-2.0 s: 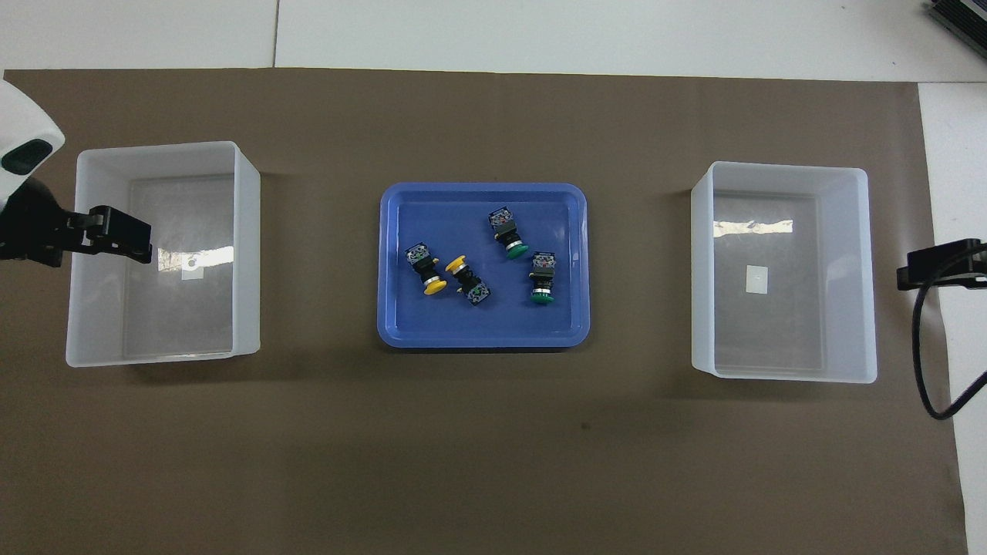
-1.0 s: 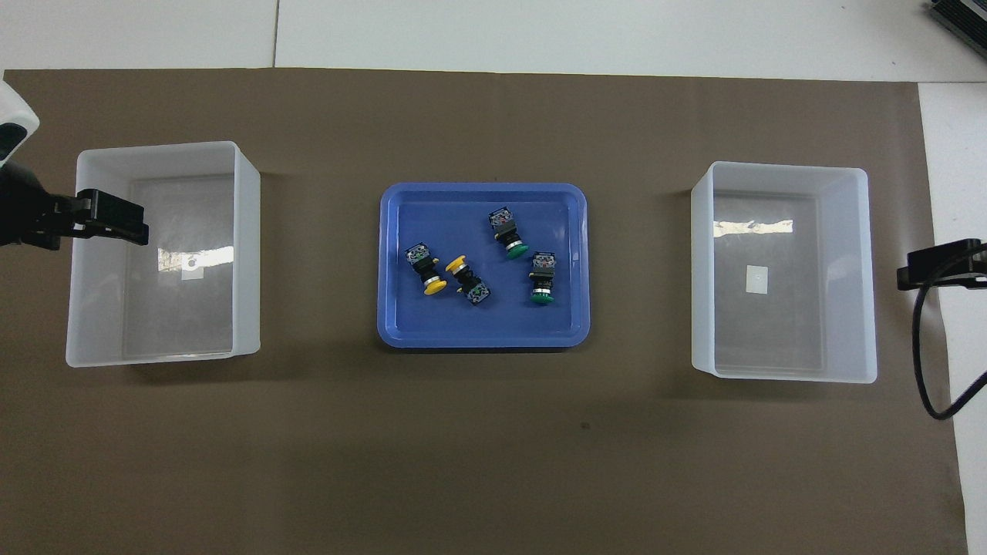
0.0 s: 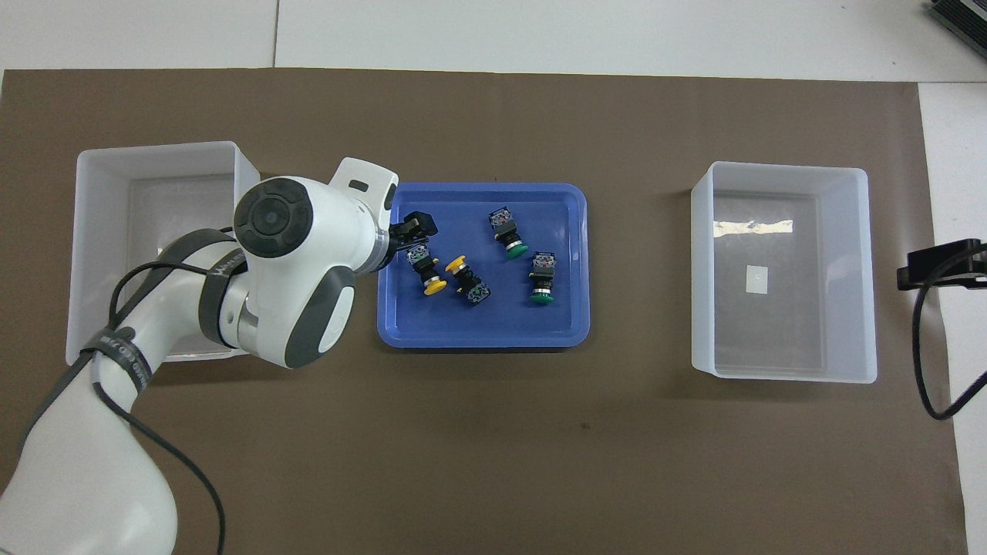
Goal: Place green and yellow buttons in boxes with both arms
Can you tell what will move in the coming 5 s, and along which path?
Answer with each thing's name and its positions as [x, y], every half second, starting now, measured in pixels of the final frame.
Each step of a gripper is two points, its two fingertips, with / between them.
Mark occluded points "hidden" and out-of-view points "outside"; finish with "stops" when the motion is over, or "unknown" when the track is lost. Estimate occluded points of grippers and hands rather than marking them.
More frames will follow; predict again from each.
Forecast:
yellow push button: [426, 268] [426, 268] [427, 269] [431, 270] [418, 246] [338, 219] [236, 209] [211, 223] [205, 241] stops
robot's left gripper: [419, 234]/[368, 259] [438, 236]/[397, 269] [431, 245]/[410, 264] [433, 247]/[416, 263] [416, 219]/[396, 235] [322, 190]/[297, 202] [196, 184]/[168, 190] [209, 209]/[184, 212] [221, 222]/[197, 224] [221, 214]/[176, 218] [190, 183]/[135, 188]
robot's right gripper: outside/[907, 279] outside/[907, 279] outside/[907, 279] outside/[907, 279] outside/[907, 279] outside/[907, 279] outside/[907, 279] [981, 275]/[892, 270] [774, 243]/[696, 242] [605, 242]/[542, 242] [573, 268]/[518, 271]

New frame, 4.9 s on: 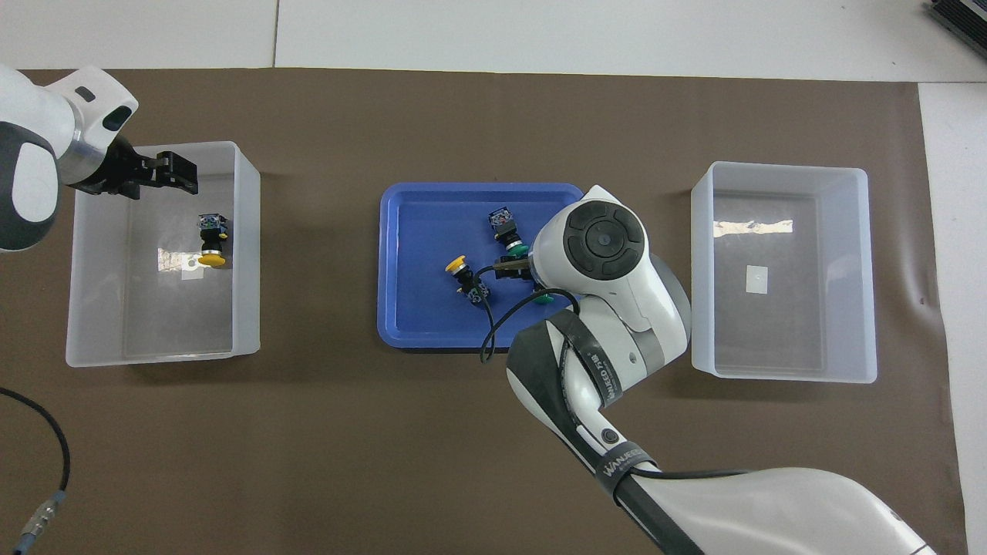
yellow push button: [469, 281] [469, 281] [469, 281] [469, 281] [469, 281] [469, 281] [469, 281] [469, 281] [469, 281] [468, 277] [450, 238]
green push button: [541, 277] hidden hidden hidden hidden [727, 233] [808, 246] [789, 277] [784, 287] stops
robot's left gripper: [192, 186]/[137, 191] [225, 180]/[169, 185] [283, 182]/[228, 193] [317, 193]/[265, 207] [347, 195]/[303, 217] [441, 214]/[407, 248] [483, 254]/[449, 285] [477, 266]/[445, 295] [475, 269]/[452, 291] [472, 268]/[455, 284] [454, 227]/[435, 245]
robot's right gripper: [572, 264]/[517, 268] [563, 280]/[512, 287] [560, 283]/[516, 289] [551, 286]/[529, 290] [594, 273]/[569, 276] [762, 240]/[734, 240] [815, 274]/[790, 275] [797, 293]/[774, 294] [830, 268]/[772, 270] [884, 245]/[812, 246] [819, 215]/[743, 223]

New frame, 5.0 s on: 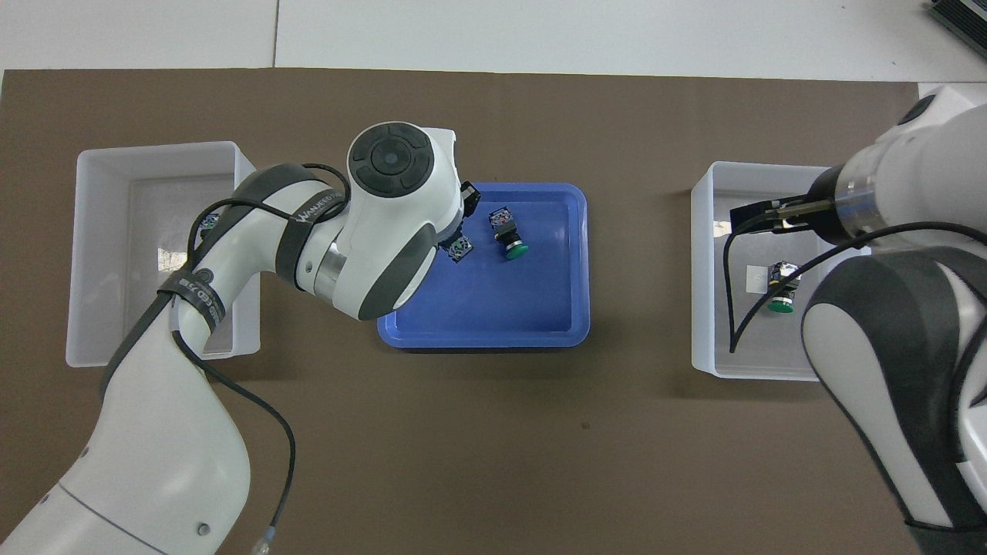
yellow push button: [449, 236] [311, 202] [211, 198] [122, 227] [147, 249] [163, 258] stops
green push button: [507, 233] [507, 233] [507, 233] [507, 233] [507, 233] [564, 229] [705, 229] [785, 259] [752, 286] [743, 291] [743, 291]
robot's left gripper: [452, 224]/[433, 242] [309, 189]/[283, 201] [165, 190]/[135, 193] [148, 227]/[121, 227] [170, 249]/[145, 249] [172, 251]/[144, 251] [164, 238]/[120, 239] [117, 233]/[63, 232] [99, 234]/[34, 232] [154, 270]/[94, 269] [123, 279]/[61, 282]
robot's right gripper: [811, 215]/[736, 223] [612, 193]/[551, 205] [536, 208]/[483, 224] [532, 223]/[483, 241] [522, 229]/[490, 240] [535, 231]/[512, 237] [734, 221]/[704, 226] [794, 260]/[769, 266] [759, 285]/[736, 290] [799, 254]/[743, 262] [877, 225]/[805, 223]

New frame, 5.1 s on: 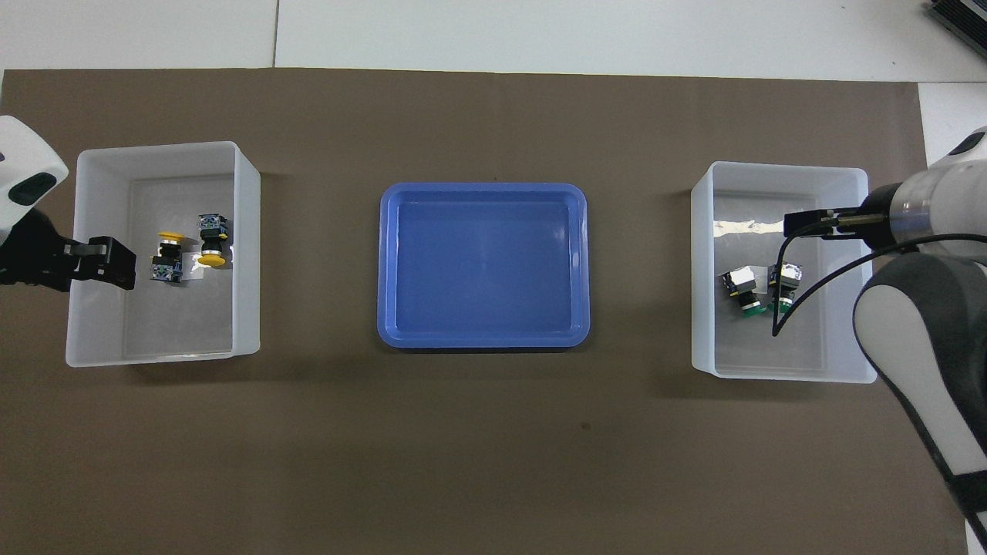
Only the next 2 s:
robot's left gripper: [122, 279]/[60, 282] [122, 244]/[55, 248] [142, 239]/[57, 240] [147, 224]/[62, 226] [151, 224]/[66, 226]
robot's right gripper: [896, 223]/[821, 219] [982, 237]/[893, 228] outside/[912, 237] outside/[912, 246] [985, 264]/[900, 251]

